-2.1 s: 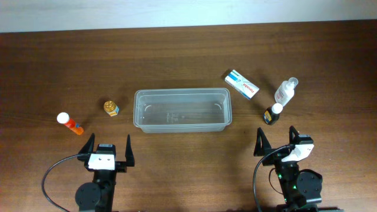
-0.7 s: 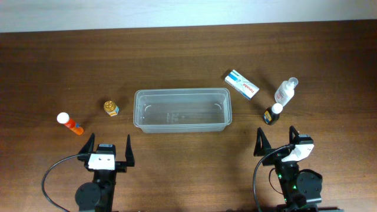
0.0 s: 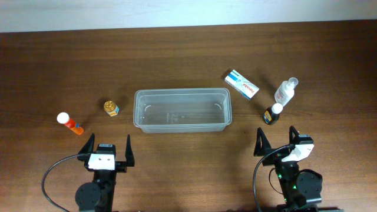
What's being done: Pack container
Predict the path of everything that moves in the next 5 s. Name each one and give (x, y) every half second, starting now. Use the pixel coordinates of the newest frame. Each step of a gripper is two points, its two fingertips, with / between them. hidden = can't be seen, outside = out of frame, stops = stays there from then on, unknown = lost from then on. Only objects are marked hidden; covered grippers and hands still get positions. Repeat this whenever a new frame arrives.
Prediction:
white spray bottle: (286, 92) (286, 92) (286, 92) (286, 92) (286, 92) (286, 92) (286, 92) (286, 92) (286, 92) (288, 92) (278, 79)
robot's right gripper: (260, 129)/(287, 128) (260, 131)/(287, 129) (265, 101)/(298, 100) (247, 82)/(276, 78) (246, 84)/(273, 80) (282, 73)/(310, 77) (277, 81)/(301, 85) (274, 89)/(293, 91) (279, 89)/(290, 90) (283, 90)/(289, 90) (288, 71)/(295, 72)

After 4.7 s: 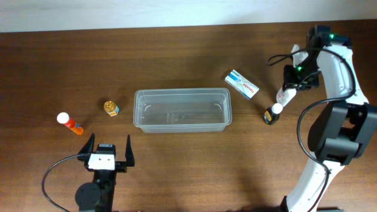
white spray bottle: (288, 92) (273, 73) (255, 74) (235, 86) (218, 95) stops
robot's right gripper: (284, 88)/(290, 89) (280, 64)/(287, 64) (225, 70)/(231, 70) (210, 81)/(217, 79) (211, 92)/(218, 91) (205, 94)/(212, 93) (205, 94)/(211, 94) (205, 93)/(211, 93) (204, 93)/(212, 92) (206, 92)/(213, 92) (212, 89)/(221, 88)

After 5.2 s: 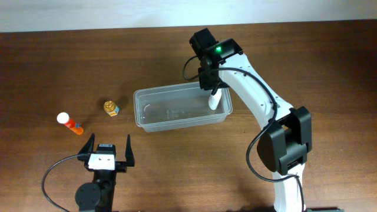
dark bottle with white cap: hidden hidden (273, 114) (273, 114) (273, 114) (272, 114) (273, 115) (258, 103) (237, 96) (222, 98) (215, 101)
robot's right gripper: (211, 85)/(221, 84) (213, 78)/(226, 76) (244, 70)/(259, 69) (265, 96)/(279, 97) (271, 106)/(284, 108) (266, 112)/(275, 113) (268, 115)/(273, 115) (266, 91)/(271, 91) (219, 92)/(223, 91) (209, 96)/(213, 94) (208, 99)/(212, 97)

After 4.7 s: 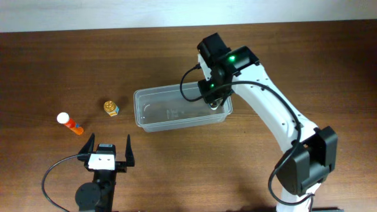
dark bottle with white cap: (216, 99) (215, 102) (214, 104) (213, 106) (213, 105) (213, 106) hidden (212, 107) stops
robot's right gripper: (209, 97)/(213, 96) (208, 102)/(212, 100) (209, 104)/(213, 103) (208, 106)/(214, 105) (207, 106)/(214, 104) (207, 109)/(215, 107) (207, 110)/(216, 108) (205, 92)/(217, 89) (243, 72)/(259, 71) (253, 71)/(271, 66) (240, 89)/(257, 82)

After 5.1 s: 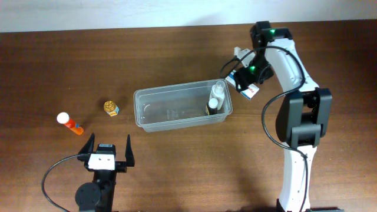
robot's right gripper: (238, 90)/(254, 82) (231, 92)/(246, 83) (234, 87)/(250, 78) (235, 84)/(253, 73) (239, 82)/(257, 72) (238, 87)/(254, 79) (242, 87)/(254, 85) (243, 88)/(255, 87) (245, 72)/(259, 71) (242, 75)/(259, 72) (240, 84)/(256, 82)

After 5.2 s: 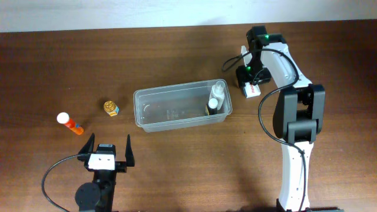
white and blue Panadol box: (249, 82) (249, 82) (251, 78) (248, 66) (216, 63) (185, 81) (184, 105) (179, 108) (179, 102) (185, 100) (187, 111)
robot's right gripper: (240, 87)/(255, 84) (242, 88)/(252, 86) (244, 87)/(253, 85) (248, 66)/(258, 64) (205, 72)/(214, 66) (183, 86)/(190, 78) (187, 115)/(190, 107) (182, 118)/(183, 110) (182, 110)/(182, 103) (188, 106)/(188, 97) (188, 107)/(188, 95)

